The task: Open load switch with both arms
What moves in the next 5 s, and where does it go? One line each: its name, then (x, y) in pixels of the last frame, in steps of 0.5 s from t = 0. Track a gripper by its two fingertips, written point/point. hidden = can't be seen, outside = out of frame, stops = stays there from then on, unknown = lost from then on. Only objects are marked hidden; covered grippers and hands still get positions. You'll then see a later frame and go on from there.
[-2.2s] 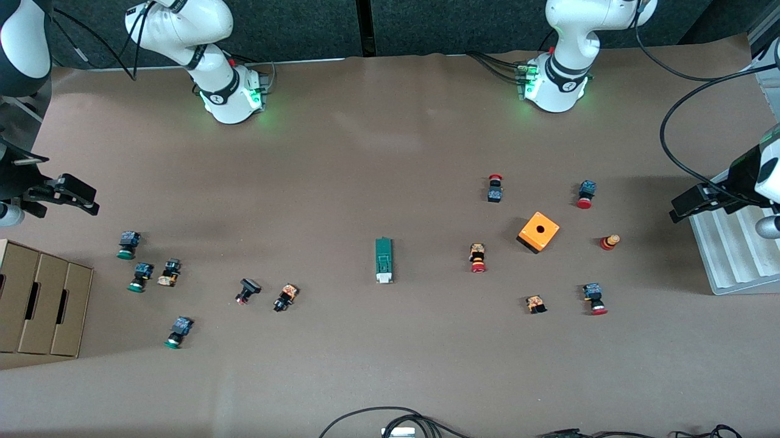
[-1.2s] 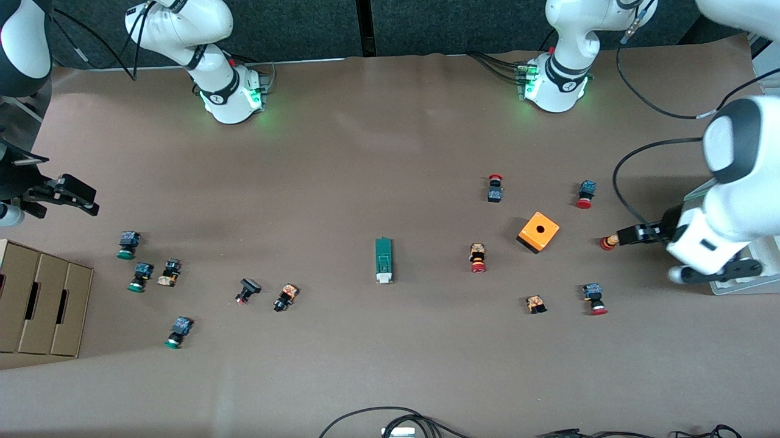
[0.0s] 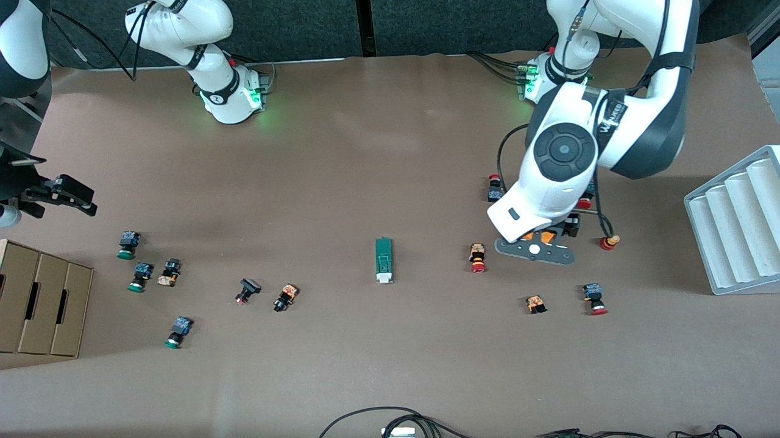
robot's left gripper: (509, 227)/(553, 234) (444, 227)/(488, 229) (396, 221)/(438, 216) (368, 215)/(408, 208) (353, 223)/(389, 217) (356, 233)/(390, 228) (363, 240)/(395, 236) (363, 241)/(394, 239) (372, 247)/(402, 245) stops
robot's right gripper: (44, 214)/(92, 212) (33, 213)/(81, 214) (51, 223)/(98, 216) (121, 235)/(158, 231) (230, 250)/(261, 267) (306, 267)/(323, 299) (347, 270)/(352, 306) (368, 267)/(370, 301) (375, 264)/(376, 296) (384, 263)/(385, 293) (385, 264)/(387, 289)

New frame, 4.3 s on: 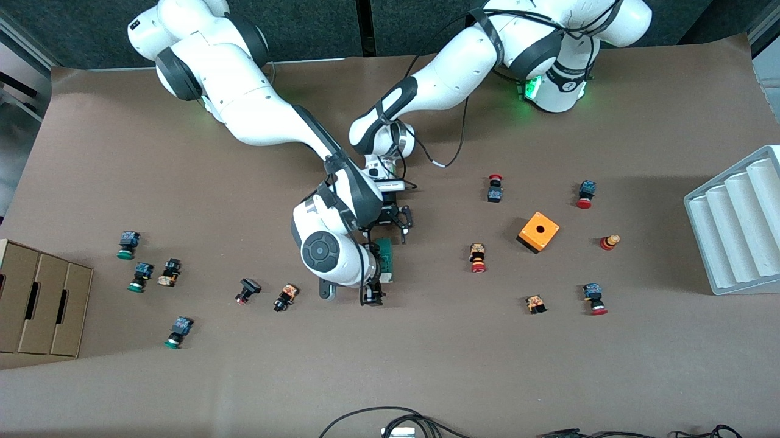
robot's right gripper: (380, 263)/(381, 294) (386, 264)/(387, 289) (385, 265)/(386, 289) (386, 269)/(387, 284) (386, 270)/(387, 283) (386, 268)/(387, 281) (386, 265)/(387, 279) (388, 259)/(389, 272) (387, 255)/(389, 268) (383, 252)/(385, 264) (382, 251)/(384, 262)

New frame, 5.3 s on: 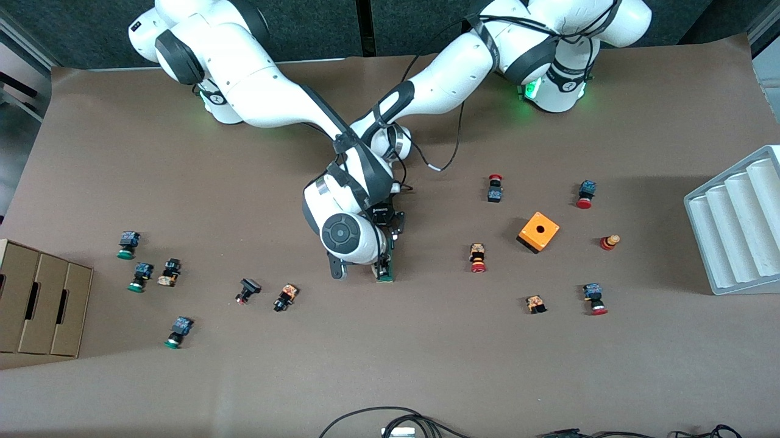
robot's left gripper: (374, 252)/(392, 251) (374, 252)/(392, 251) (374, 252)/(392, 251) (374, 252)/(392, 251) (374, 252)/(392, 250) (368, 249)/(395, 247) (363, 247)/(394, 244) (356, 241)/(388, 237) (352, 230)/(386, 223) (361, 220)/(395, 212) (384, 221)/(422, 213)
robot's right gripper: (383, 248)/(385, 258) (383, 245)/(385, 255) (383, 243)/(385, 253) (383, 243)/(385, 252) (383, 244)/(385, 256) (352, 240)/(362, 273) (248, 238)/(272, 268) (112, 206)/(146, 220) (59, 186)/(101, 187) (55, 192)/(99, 193) (49, 193)/(94, 194)

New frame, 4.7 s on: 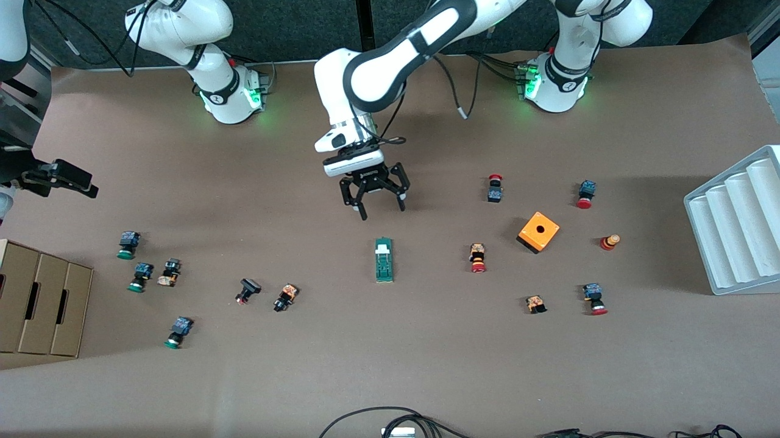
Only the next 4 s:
robot's left gripper: (368, 221)/(403, 212) (395, 218)/(435, 212) (446, 222)/(494, 218) (509, 226)/(565, 224) (600, 246)/(654, 242) (654, 244)/(703, 241) (679, 211)/(730, 208) stops

